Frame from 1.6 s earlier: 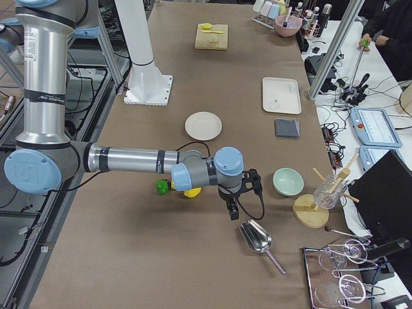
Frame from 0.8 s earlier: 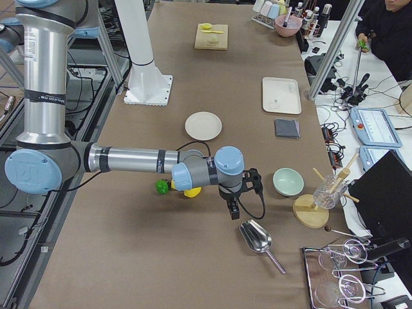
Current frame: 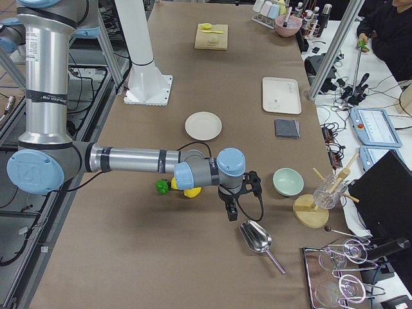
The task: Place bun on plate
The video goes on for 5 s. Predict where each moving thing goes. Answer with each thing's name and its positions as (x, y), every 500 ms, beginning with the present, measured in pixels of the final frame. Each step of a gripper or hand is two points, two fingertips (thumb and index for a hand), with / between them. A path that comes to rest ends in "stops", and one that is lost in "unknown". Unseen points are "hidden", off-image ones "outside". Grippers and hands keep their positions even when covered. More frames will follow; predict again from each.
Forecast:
round cream plate: (203, 126) (203, 126) (203, 126) (203, 126) (203, 126) (203, 126) (204, 126) (204, 124) (205, 121) (209, 112) (215, 102)
robot's left gripper: (238, 4)/(235, 9) (237, 4)/(234, 10) (238, 4)/(235, 10) (239, 7)/(236, 12) (239, 10)/(237, 16) (238, 17)/(236, 22) (234, 23)/(234, 28) (230, 29)/(230, 34) (222, 33)/(223, 38) (215, 36)/(216, 42) (212, 41)/(213, 45)
robot's right gripper: (226, 195)/(231, 216) (225, 194)/(229, 215) (225, 192)/(230, 213) (226, 178)/(232, 198) (223, 147)/(227, 165) (218, 132)/(220, 148) (208, 132)/(209, 144) (203, 136)/(204, 142) (204, 133)/(204, 134) (208, 116)/(208, 117) (213, 109)/(213, 110)

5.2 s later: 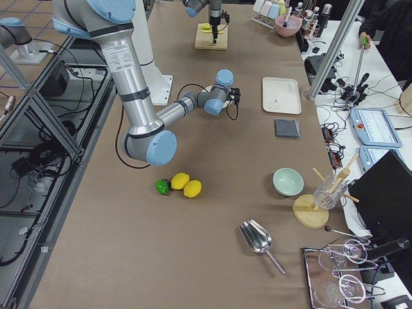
small pale bun: (213, 39) (217, 45) (221, 51) (220, 63) (218, 76) (216, 88) (217, 90) stops
metal rod tool with green handle: (359, 64) (359, 64) (358, 64) (364, 57) (372, 49) (380, 40) (382, 38) (377, 47) (365, 63) (361, 67) (361, 67)
hand on the left: (368, 39)/(362, 43) (367, 40)/(361, 43) (366, 40)/(361, 44) (371, 33)/(366, 37) (378, 24)/(373, 29) (385, 16)/(380, 21) (384, 17)/(379, 23) (379, 25)/(374, 31) (371, 38)/(366, 44) stops
hand on the right: (368, 44)/(364, 48) (368, 43)/(363, 47) (368, 43)/(363, 46) (372, 47)/(366, 53) (377, 53)/(371, 61) (381, 58)/(375, 68) (382, 56)/(377, 63) (388, 64)/(387, 71) (398, 81)/(401, 87) stops
robot's left gripper: (212, 42)/(213, 45) (213, 44)/(213, 45) (219, 53)/(220, 54) (217, 67)/(218, 69) (215, 79)/(216, 81) (215, 89)/(217, 91) (215, 91)/(218, 95) (223, 80)/(227, 87) (241, 44)/(240, 51) (243, 12)/(239, 18) (236, 3)/(233, 9)
robot's right gripper: (216, 109)/(216, 109) (220, 106)/(220, 107) (220, 104)/(220, 105) (220, 102)/(220, 106) (224, 102)/(224, 116) (224, 120)/(224, 136) (219, 138)/(220, 155) (222, 140)/(223, 158) (230, 158)/(233, 176) (238, 168)/(242, 187) (239, 177)/(244, 196)

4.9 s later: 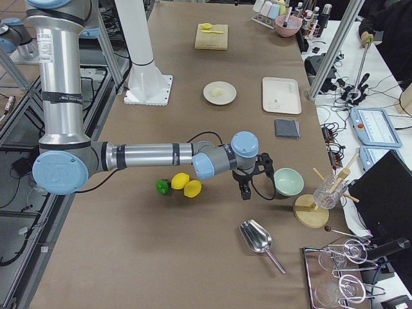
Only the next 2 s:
robot's right gripper: (239, 176)/(244, 196) (238, 178)/(243, 198) (236, 179)/(241, 199) (234, 179)/(240, 199) (232, 182)/(238, 202)

